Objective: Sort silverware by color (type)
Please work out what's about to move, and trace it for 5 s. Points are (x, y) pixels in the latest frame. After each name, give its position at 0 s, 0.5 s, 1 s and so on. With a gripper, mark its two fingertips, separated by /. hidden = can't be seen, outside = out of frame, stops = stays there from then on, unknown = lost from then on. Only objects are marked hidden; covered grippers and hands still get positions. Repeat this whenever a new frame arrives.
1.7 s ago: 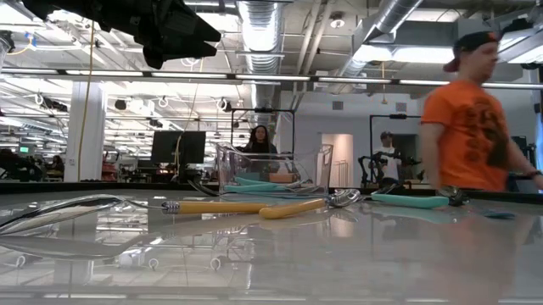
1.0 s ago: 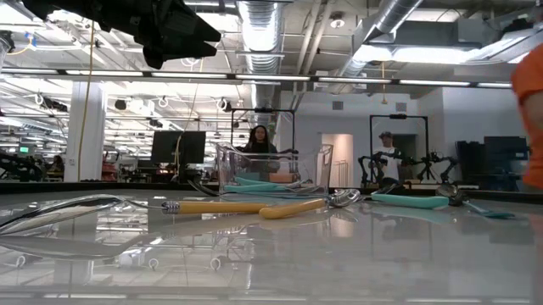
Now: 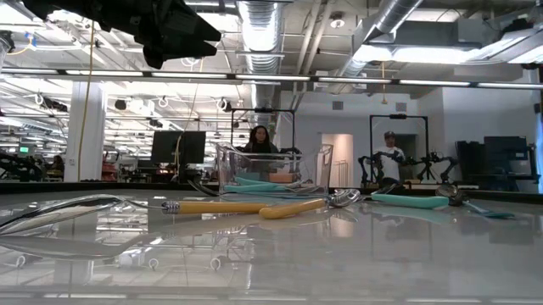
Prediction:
robot's left gripper: (217, 50)/(221, 38) (217, 50)/(221, 38) (217, 49)/(222, 37) (218, 49)/(222, 36) (219, 46)/(221, 32) (216, 43)/(218, 28) (209, 41)/(211, 25) (208, 45)/(210, 29) (207, 47)/(209, 31) (205, 51)/(208, 36) (203, 56)/(206, 42)
robot's right gripper: outside outside outside outside (499, 13)/(480, 26) (392, 16)/(388, 22) (387, 12)/(386, 17) (391, 50)/(392, 56) (398, 123)/(401, 125) (392, 126)/(399, 129) (442, 167)/(458, 164)

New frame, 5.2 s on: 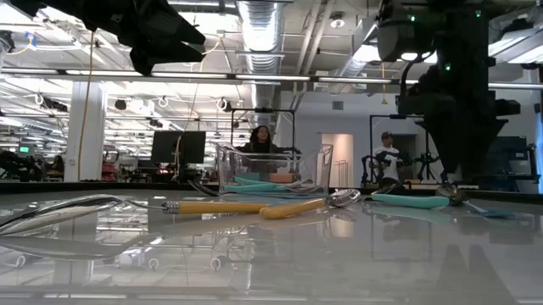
blue-handled fork: (475, 204) (475, 204) (475, 204) (475, 204) (475, 204) (476, 203) (471, 198) (442, 170) (400, 126) (338, 80) (300, 46)
robot's right gripper: (450, 174)/(472, 172) (461, 196)/(486, 193) (446, 199)/(473, 199) (456, 210)/(483, 208) (456, 210)/(470, 210) (462, 210)/(464, 210) (458, 207)/(459, 207) (431, 175)/(432, 175) (367, 119)/(368, 120) (317, 73)/(318, 74) (282, 27)/(282, 28)

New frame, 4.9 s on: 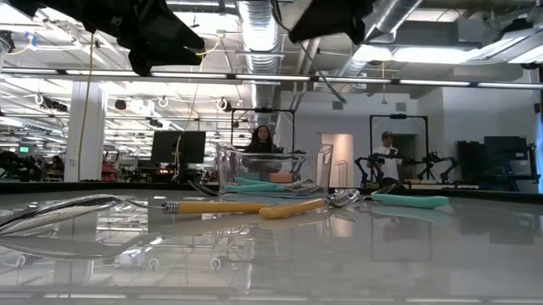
blue-handled fork: (305, 53) (283, 26) (270, 21) (243, 18) (226, 16) (166, 15) (104, 13) hidden hidden hidden hidden
robot's left gripper: (202, 60)/(205, 46) (202, 60)/(205, 46) (202, 60)/(205, 46) (202, 59)/(205, 45) (202, 59)/(205, 46) (202, 59)/(206, 46) (202, 58)/(205, 45) (203, 51)/(202, 39) (166, 7)/outside outside outside
robot's right gripper: (290, 39)/(290, 40) outside outside outside outside outside outside outside outside outside outside

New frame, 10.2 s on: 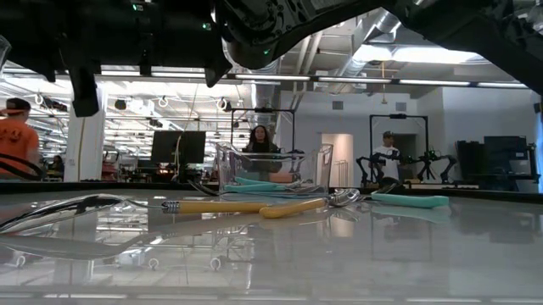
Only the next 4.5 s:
robot's right gripper: outside outside outside outside outside (100, 46)/(112, 64) (203, 121)/(211, 127) (265, 146)/(268, 147) (319, 101)/(318, 105) (345, 71)/(347, 75)

